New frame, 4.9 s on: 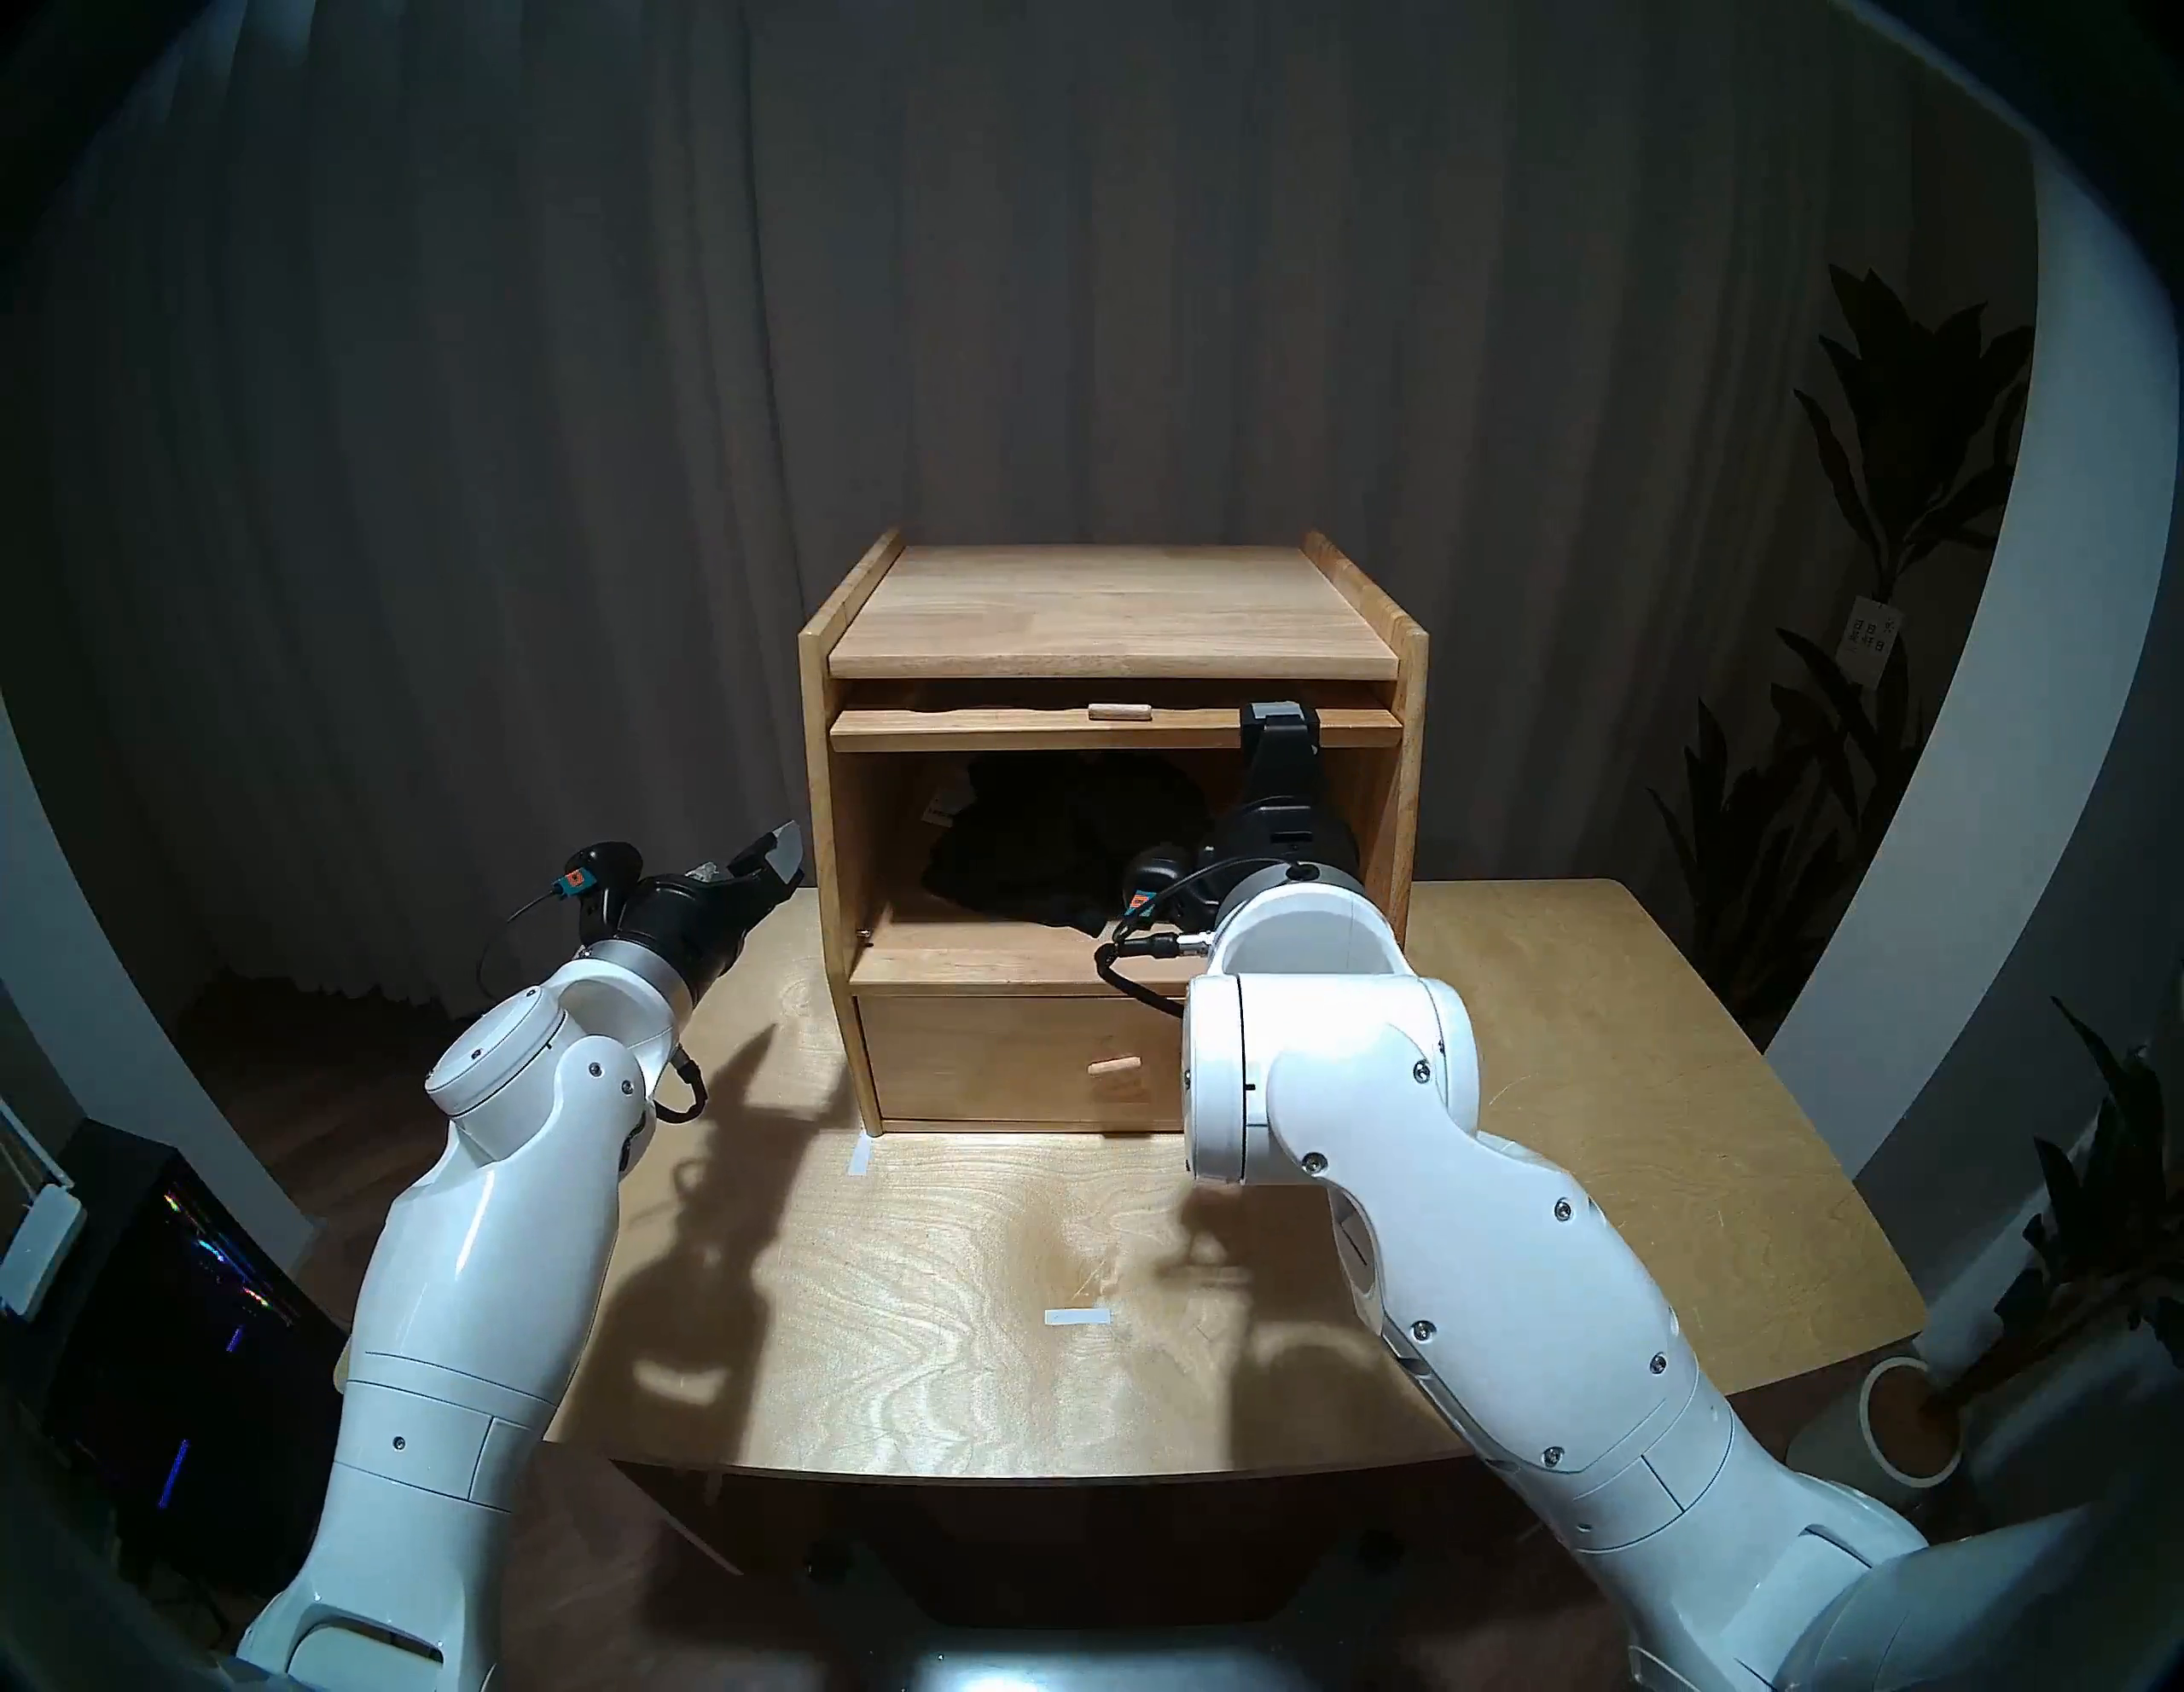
robot's right gripper: (1268, 714)/(1260, 826) (1286, 710)/(1287, 819) (1247, 709)/(1223, 812) (1238, 704)/(1208, 803) (1242, 692)/(1224, 790) (1242, 661)/(1233, 712) (1245, 695)/(1238, 722) (1250, 741)/(1244, 759) (1302, 813)/(1299, 822) (1187, 913)/(1185, 918) (1162, 760)/(1146, 871)

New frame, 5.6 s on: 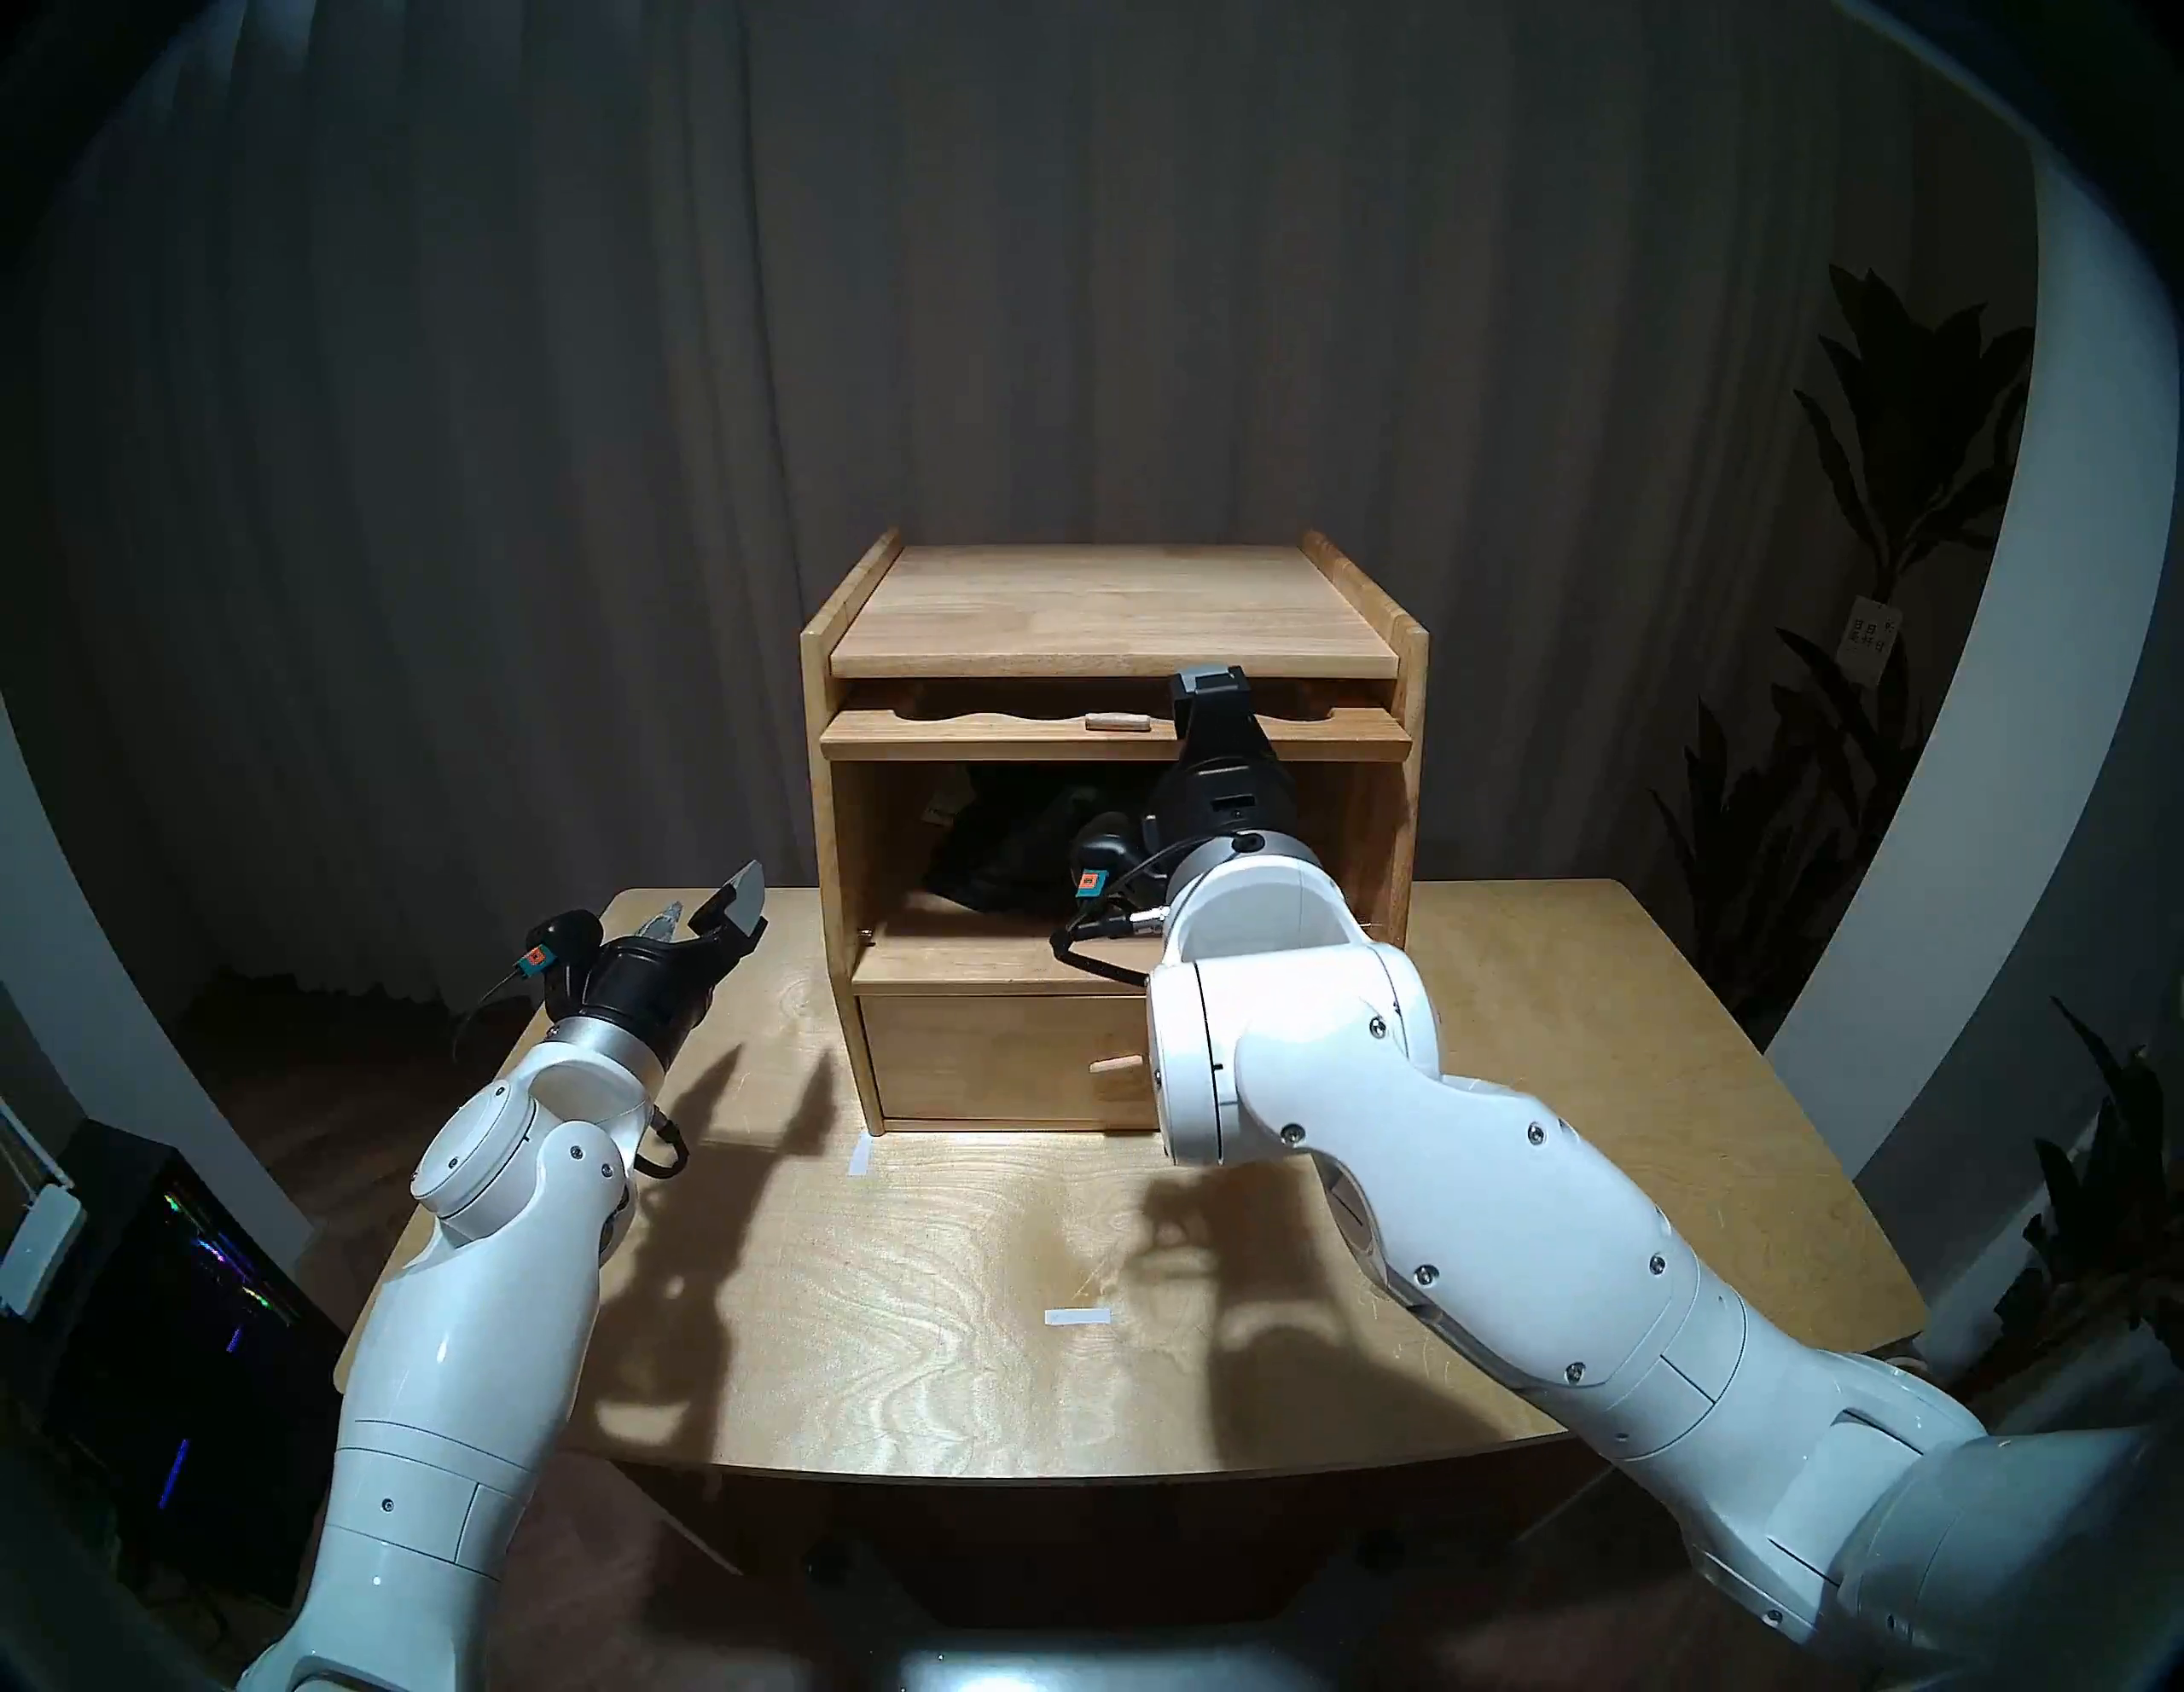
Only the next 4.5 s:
wooden cabinet door with glass panel: (1116, 710) (1116, 710) (1119, 720) (1119, 727) (1118, 730) (1116, 733) (1116, 750) (1116, 761) (1118, 772) (1119, 781)
robot's left gripper: (685, 903)/(753, 869) (669, 902)/(739, 869) (668, 901)/(740, 870) (670, 916)/(742, 885) (667, 912)/(737, 881) (673, 923)/(743, 892) (674, 939)/(745, 910) (673, 946)/(745, 918) (675, 957)/(747, 931) (679, 969)/(753, 945)
robot's right gripper: (1198, 660)/(1202, 771) (1213, 695)/(1210, 753) (1227, 731)/(1225, 744) (1226, 751)/(1225, 763) (1218, 756)/(1217, 767) (1216, 770)/(1215, 782) (1220, 799)/(1219, 809) (1217, 814)/(1216, 824) (1211, 836)/(1210, 846) (1228, 862)/(1227, 868)

